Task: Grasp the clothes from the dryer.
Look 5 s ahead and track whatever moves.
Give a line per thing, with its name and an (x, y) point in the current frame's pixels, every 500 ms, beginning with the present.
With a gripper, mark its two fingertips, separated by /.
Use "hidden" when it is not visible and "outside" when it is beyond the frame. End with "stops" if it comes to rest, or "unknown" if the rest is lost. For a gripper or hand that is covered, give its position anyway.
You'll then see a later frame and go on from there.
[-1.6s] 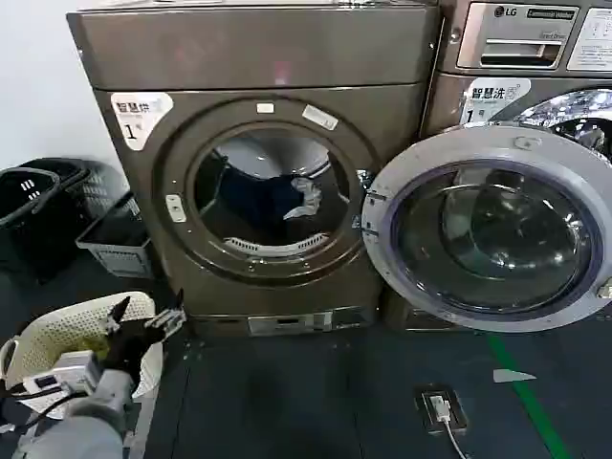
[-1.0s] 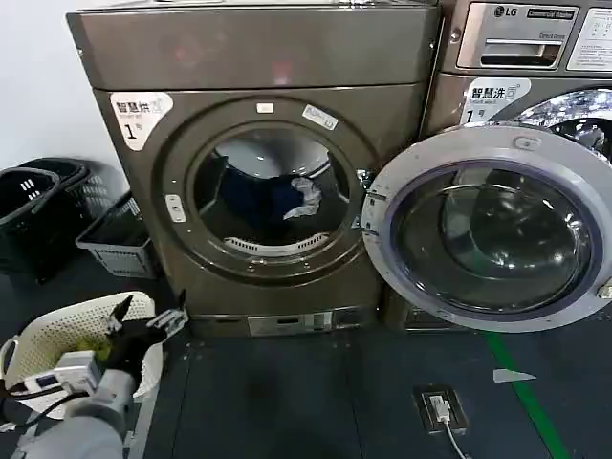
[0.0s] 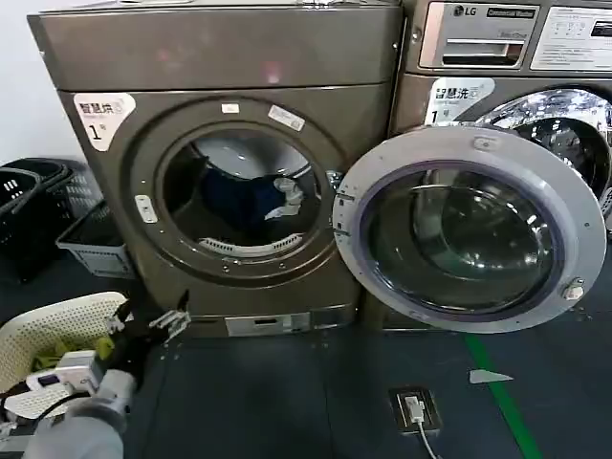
dark blue garment: (241, 200) (236, 200) (230, 201) (226, 201) (228, 205) (225, 211) (223, 217) (222, 224) (222, 230) (218, 239) (216, 251)
black robot gripper: (134, 296)/(187, 290) (138, 296)/(191, 290) (142, 296)/(194, 290) (147, 295)/(197, 290) (151, 292)/(202, 287) stops

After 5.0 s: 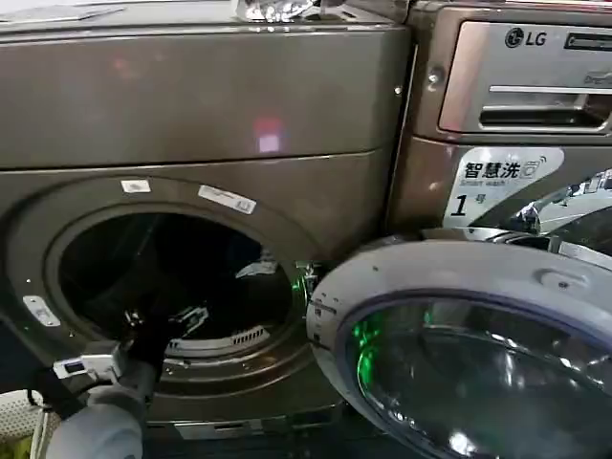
black robot gripper: (153, 291)/(204, 286) (154, 289)/(205, 285) (156, 288)/(206, 284) (159, 286)/(209, 282) (162, 283)/(212, 279) (167, 280)/(216, 277) (180, 275)/(228, 274) (188, 271)/(233, 273) (185, 270)/(227, 273) (170, 274)/(210, 277) (157, 278)/(195, 281)

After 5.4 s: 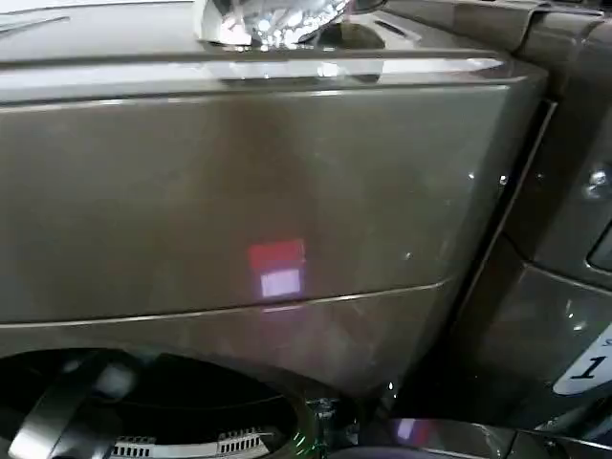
black robot gripper: (154, 282)/(190, 285) (152, 289)/(187, 292) (149, 294)/(182, 296) (152, 297)/(175, 299) (159, 297)/(169, 299) (160, 292)/(165, 293) (163, 284)/(168, 285) (171, 279)/(176, 280) (180, 278)/(185, 279) (185, 277)/(190, 278) (185, 277)/(190, 278)

